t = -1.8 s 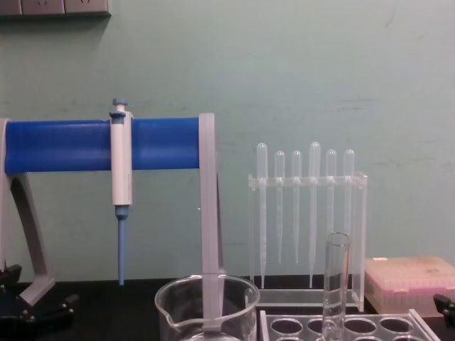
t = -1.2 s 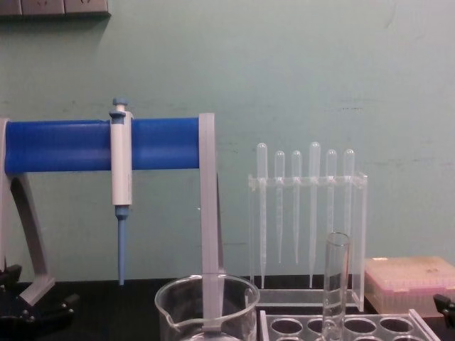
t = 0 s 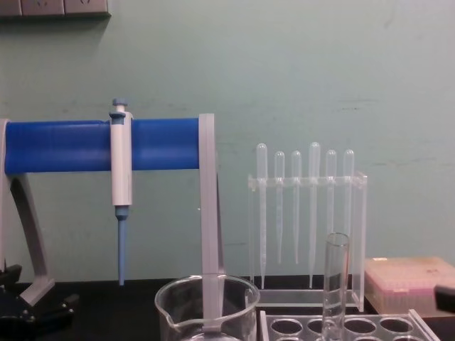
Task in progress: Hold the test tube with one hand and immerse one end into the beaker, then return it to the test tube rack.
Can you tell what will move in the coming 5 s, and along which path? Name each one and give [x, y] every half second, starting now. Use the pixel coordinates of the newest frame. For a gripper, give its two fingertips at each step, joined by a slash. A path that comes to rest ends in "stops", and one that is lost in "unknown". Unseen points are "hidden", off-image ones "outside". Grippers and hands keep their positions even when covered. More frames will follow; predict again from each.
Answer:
glass test tube: [333, 316] [333, 316] [333, 316] [333, 316] [333, 316] [333, 316] [335, 314] [338, 310] [340, 285] [335, 234] [339, 186]
robot's right gripper: [443, 299]/outside [402, 329]/[419, 271] [351, 334]/[367, 274] [319, 316]/[340, 263] [310, 309]/[334, 260] [310, 307]/[333, 260] [315, 294]/[327, 269] [321, 287]/[327, 275] [327, 259]/[332, 249] [319, 199]/[324, 191] [327, 141]/[332, 135]

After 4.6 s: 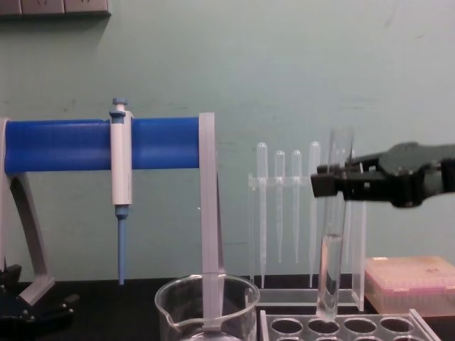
glass test tube: [334, 224] [341, 177] [344, 162] [343, 168] stops
robot's right gripper: [319, 185]/[323, 178] [328, 134]/[332, 128] [329, 120]/[334, 116] [329, 130]/[333, 125] stops

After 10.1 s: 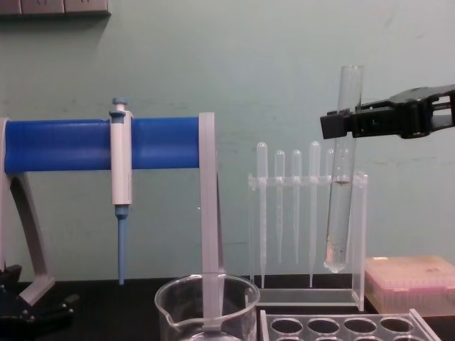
glass test tube: [343, 169] [343, 169] [336, 159] [266, 124] [221, 175] [225, 242] [221, 252] [217, 261] [213, 271] [210, 287] [209, 294]
robot's right gripper: [329, 130]/[334, 125] [329, 130]/[334, 125] [321, 117]/[326, 113] [251, 81]/[256, 79] [204, 133]/[210, 129] [206, 207]/[211, 201] [208, 231]/[214, 223] [198, 225]/[204, 217] [194, 233]/[200, 225] [191, 256]/[197, 247] [191, 265]/[197, 255]

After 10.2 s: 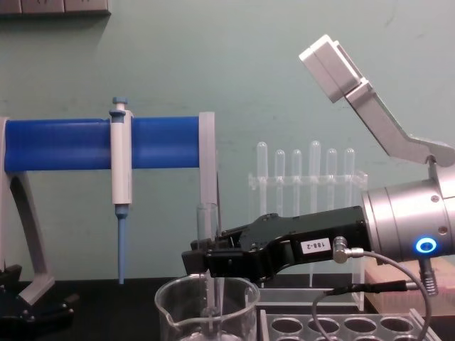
glass test tube: [209, 293] [209, 293] [209, 293] [209, 293] [209, 293] [209, 293] [209, 292] [213, 277] [229, 225] [245, 172] [255, 141]
robot's right gripper: [191, 263]/[197, 254] [191, 263]/[197, 254] [191, 263]/[197, 254] [191, 263]/[197, 254] [191, 263]/[197, 254] [191, 263]/[197, 254] [191, 263]/[197, 254] [193, 251]/[199, 242] [193, 198]/[200, 190] [213, 129]/[219, 123] [271, 107]/[276, 102]

